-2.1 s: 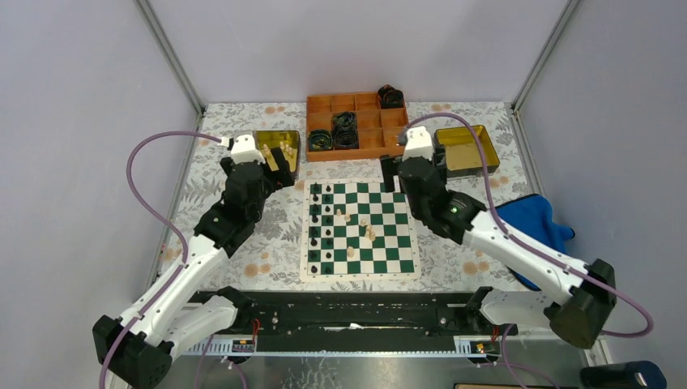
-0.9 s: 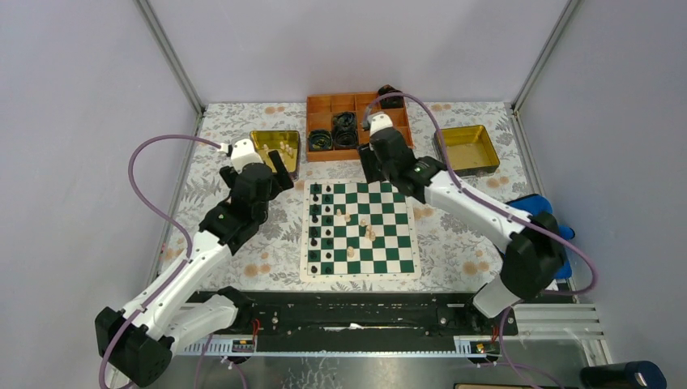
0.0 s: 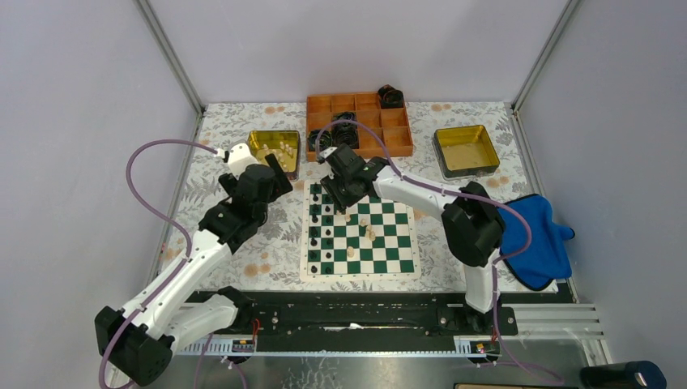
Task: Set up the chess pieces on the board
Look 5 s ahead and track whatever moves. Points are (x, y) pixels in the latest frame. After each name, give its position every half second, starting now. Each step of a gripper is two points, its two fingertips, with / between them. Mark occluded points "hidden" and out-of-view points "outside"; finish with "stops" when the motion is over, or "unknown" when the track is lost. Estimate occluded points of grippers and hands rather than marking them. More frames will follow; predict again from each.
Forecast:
cream chess pawn: (338, 212) (338, 212) (338, 212) (338, 212) hidden hidden hidden hidden (386, 188) stops
robot's right gripper: (337, 208)/(347, 200) (332, 209)/(342, 202) (333, 213)/(342, 207) (337, 212)/(339, 211) (340, 202)/(342, 201) (369, 179)/(372, 178) (382, 178)/(384, 178) (385, 183)/(388, 183) (386, 186)/(389, 185) (382, 187)/(393, 185) (374, 183)/(390, 179)

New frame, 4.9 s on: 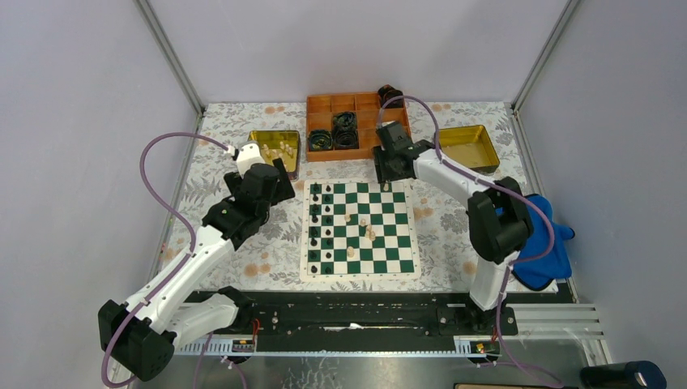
cream chess pawn: (363, 222) (363, 222) (363, 222) (363, 222) (363, 222) (363, 222) (363, 222) hidden hidden hidden (388, 197)
robot's right gripper: (381, 179)/(395, 177) (361, 215)/(377, 207) (359, 220)/(373, 213) (358, 223)/(369, 217) (358, 221)/(365, 217) (358, 221)/(364, 218) (362, 222)/(365, 220) (363, 220)/(366, 219) (367, 204)/(370, 203) (385, 192)/(388, 192) (387, 195)/(389, 195)

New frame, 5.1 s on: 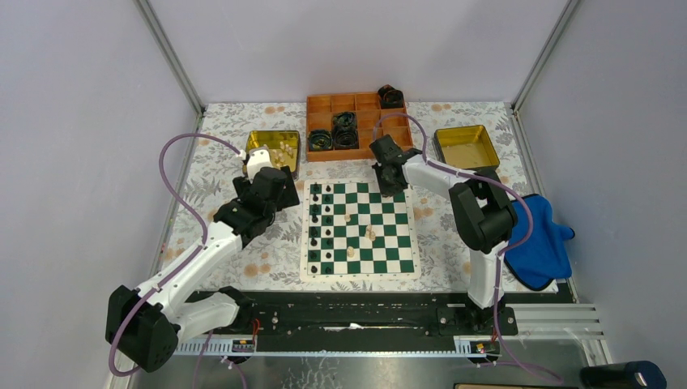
cream chess piece: (348, 218) (348, 218) (348, 218) (348, 218) (348, 218) (348, 218) (348, 218) (348, 217) (354, 205) (370, 191) (390, 180)
robot's right gripper: (388, 195)/(390, 194) (386, 195)/(391, 194) (384, 196)/(395, 193) (353, 205)/(371, 196) (343, 216)/(360, 206) (340, 214)/(353, 206) (343, 216)/(352, 211) (347, 214)/(350, 212) (352, 206)/(354, 204) (380, 176)/(383, 175) (394, 172)/(397, 171)

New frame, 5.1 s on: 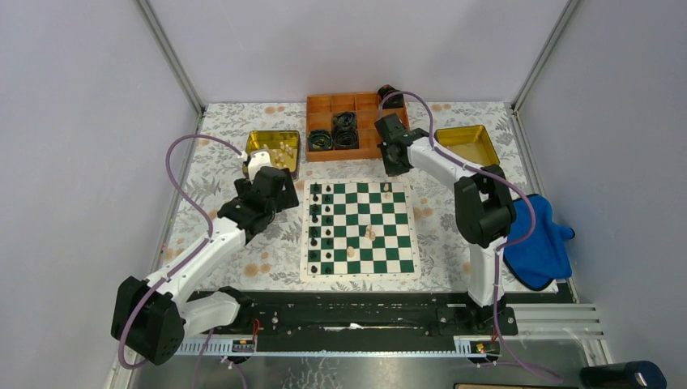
robot's right gripper: (395, 174)/(397, 173) (399, 178)/(402, 177) (399, 180)/(402, 179) (395, 181)/(406, 178) (386, 172)/(399, 169) (362, 218)/(376, 212) (362, 228)/(376, 222) (362, 228)/(372, 224) (363, 228)/(371, 225) (366, 227)/(371, 225) (363, 215)/(367, 214)

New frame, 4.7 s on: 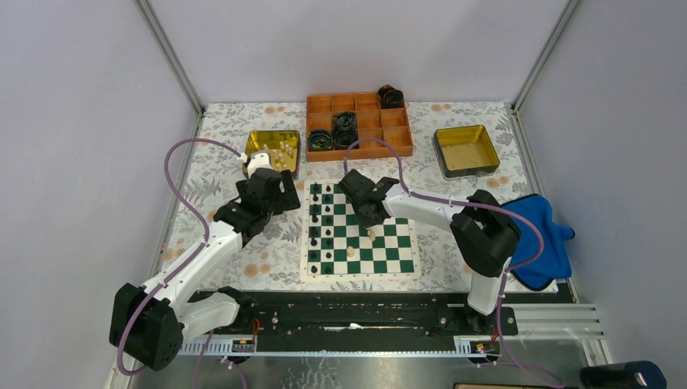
cream chess piece: (368, 226) hidden hidden hidden (400, 194) (400, 194) (400, 194) (400, 194) hidden hidden hidden
robot's right gripper: (367, 225)/(371, 223) (363, 208)/(367, 207) (397, 188)/(401, 187) (403, 190)/(407, 190) (400, 190)/(405, 189) (399, 192)/(403, 191) (396, 191)/(405, 190) (395, 189)/(406, 187) (377, 184)/(396, 180) (363, 224)/(381, 216) (365, 231)/(380, 224)

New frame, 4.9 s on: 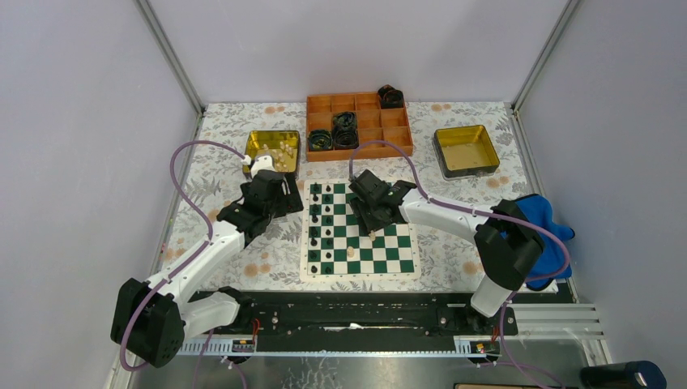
cream chess piece: (372, 235) (372, 235) (372, 235) (373, 235) (376, 233) (385, 225) (401, 212) (401, 206) stops
robot's right gripper: (365, 230)/(380, 223) (367, 233)/(379, 228) (369, 233)/(376, 230) (372, 233)/(375, 232) (374, 230)/(377, 229) (386, 220)/(389, 219) (403, 207)/(406, 206) (402, 201)/(405, 200) stops

